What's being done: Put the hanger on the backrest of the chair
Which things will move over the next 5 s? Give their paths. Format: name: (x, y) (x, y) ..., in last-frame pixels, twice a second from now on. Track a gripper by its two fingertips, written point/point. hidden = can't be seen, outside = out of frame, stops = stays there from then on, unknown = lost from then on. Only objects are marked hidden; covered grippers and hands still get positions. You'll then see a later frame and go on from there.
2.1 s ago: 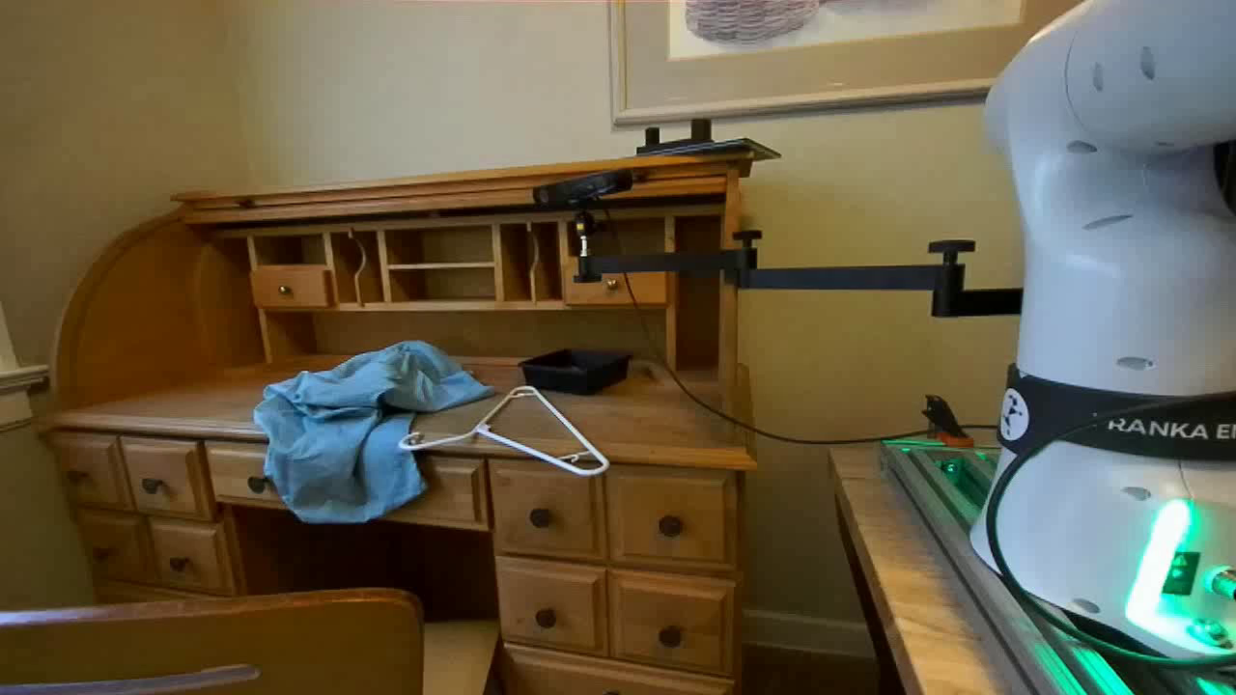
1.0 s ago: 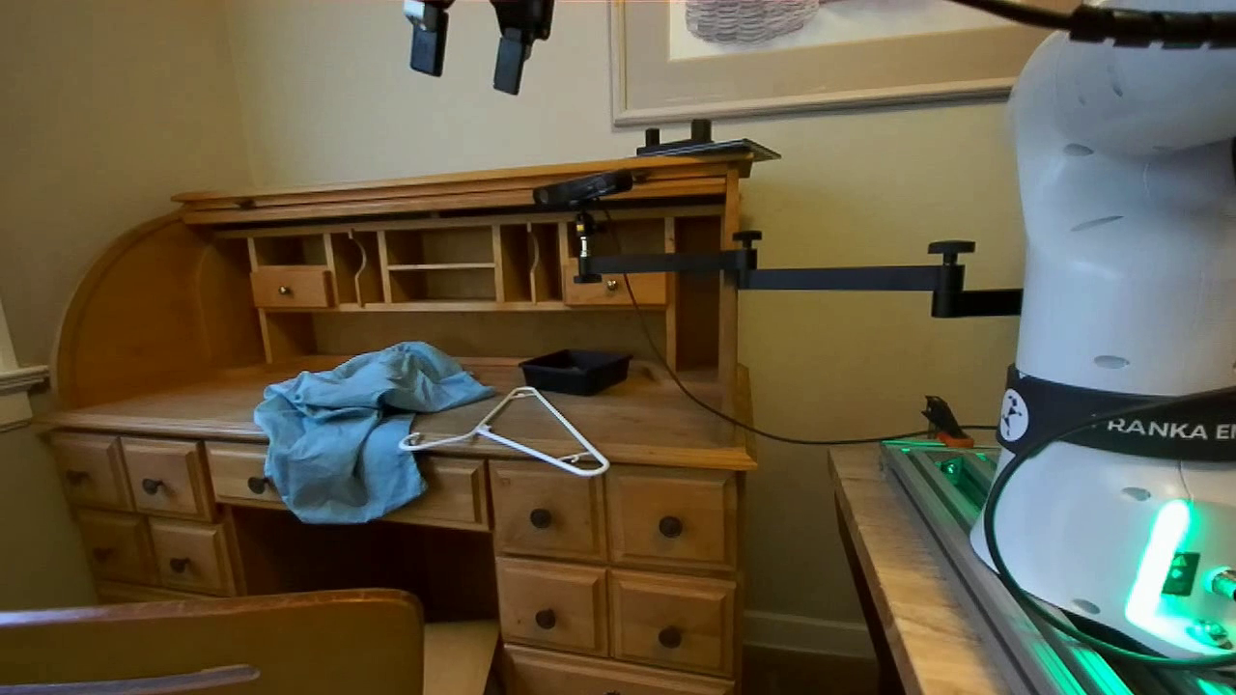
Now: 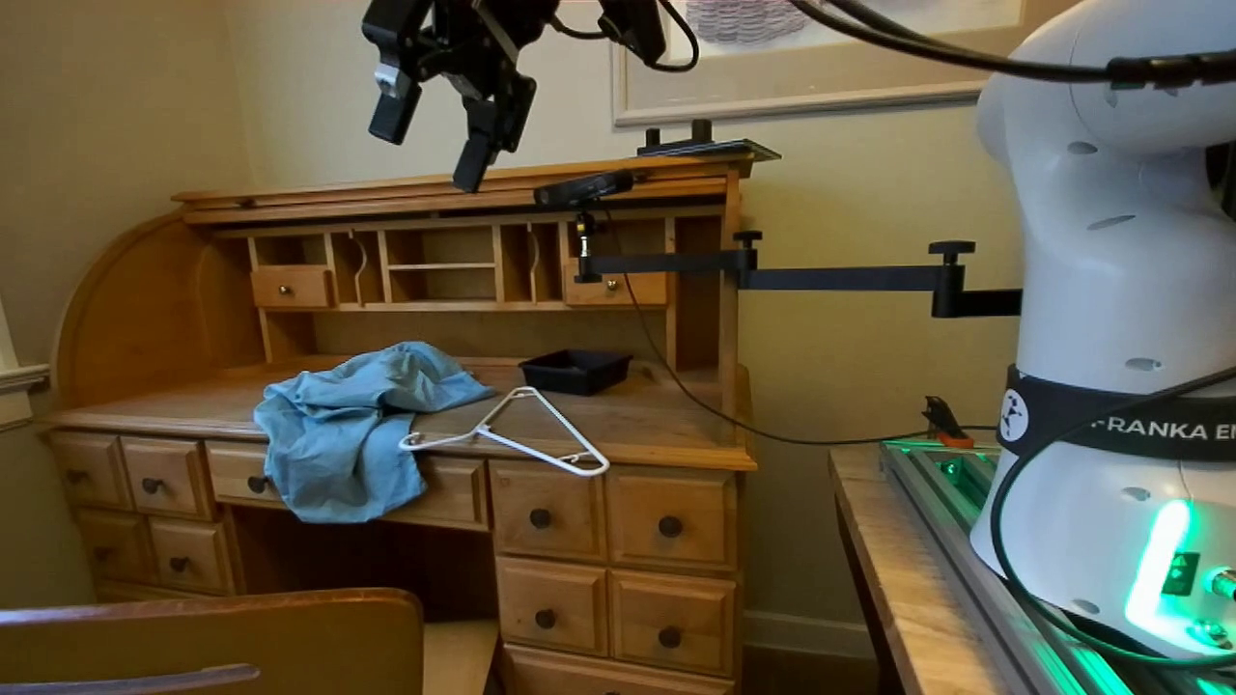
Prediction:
white plastic hanger: (518, 436) (518, 436) (518, 436) (518, 436) (518, 436) (518, 436) (518, 436) (518, 436) (513, 438) (496, 445) (471, 451)
gripper: (459, 190)/(386, 143) (535, 283)/(472, 269) (560, 348)/(499, 354) (576, 377)/(521, 394) (576, 380)/(521, 398) (586, 403)/(533, 424) (572, 424)/(522, 448) (562, 439)/(514, 466) (547, 458)/(517, 477) (531, 475)/(525, 479) (513, 483)/(507, 487)

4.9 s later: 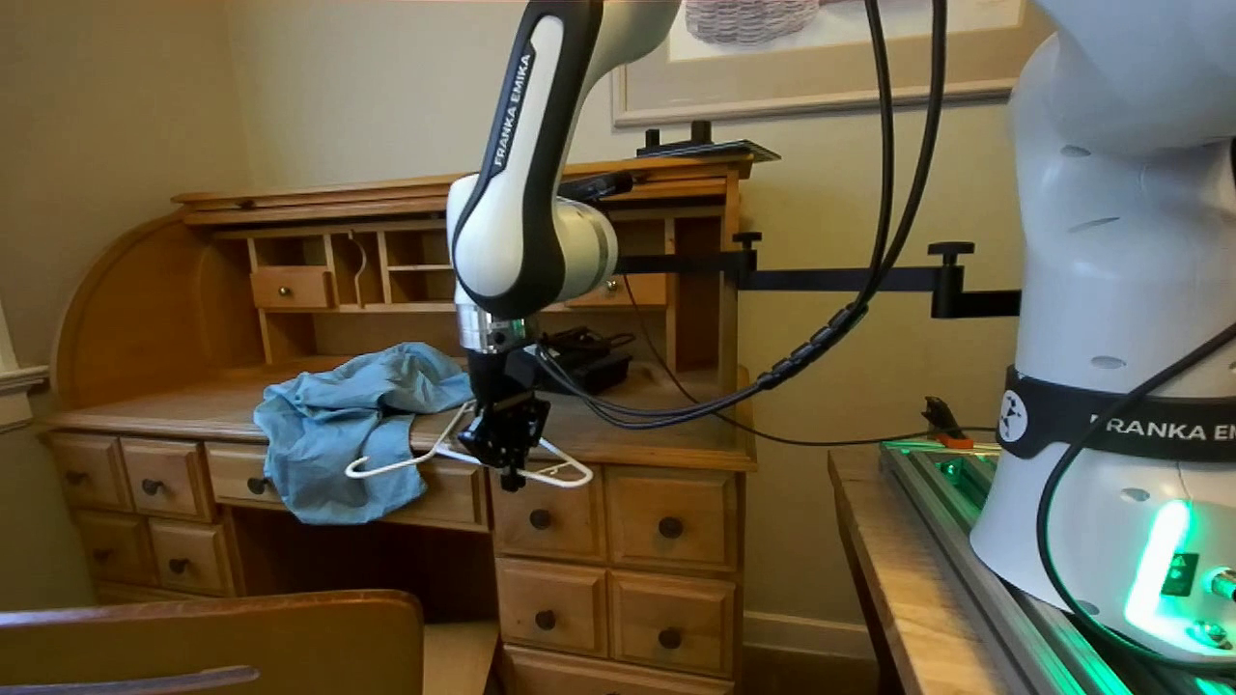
white plastic hanger: (483, 450) (442, 456) (438, 469) (428, 477) (418, 485) (394, 501) (361, 508) (323, 540) (308, 561) (294, 580) (294, 594)
gripper: (518, 484)/(513, 487) (495, 483)/(491, 486) (513, 477)/(511, 480) (535, 467)/(536, 470) (510, 480)/(510, 484) (493, 500)/(493, 504) (467, 507)/(467, 512) (441, 533)/(441, 538) (427, 548)/(428, 553) (418, 567)/(419, 572) (423, 564)/(424, 568)

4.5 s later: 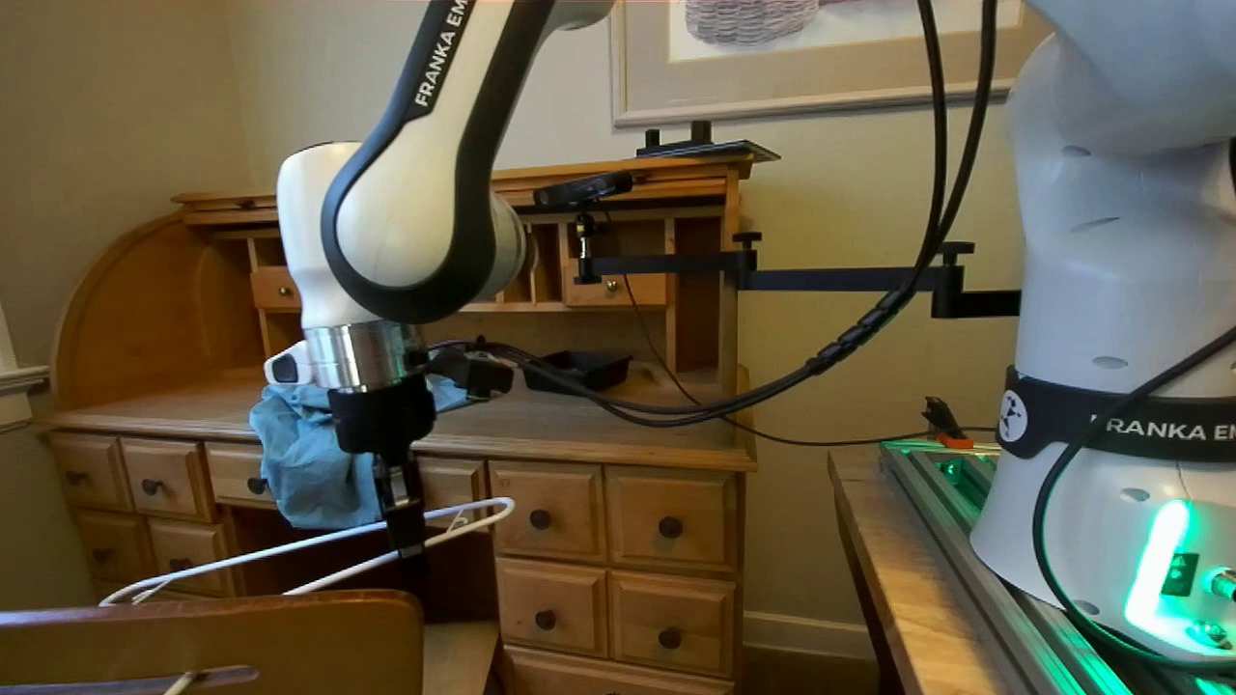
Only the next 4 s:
white plastic hanger: (294, 581) (294, 595) (294, 608) (335, 645) stops
gripper: (418, 567)/(419, 572) (424, 563)/(425, 567) (429, 543)/(432, 563) (425, 517)/(426, 557) (398, 483)/(381, 526) (397, 444)/(364, 485) (445, 437)/(406, 471) (477, 423)/(441, 455) (490, 413)/(456, 444)

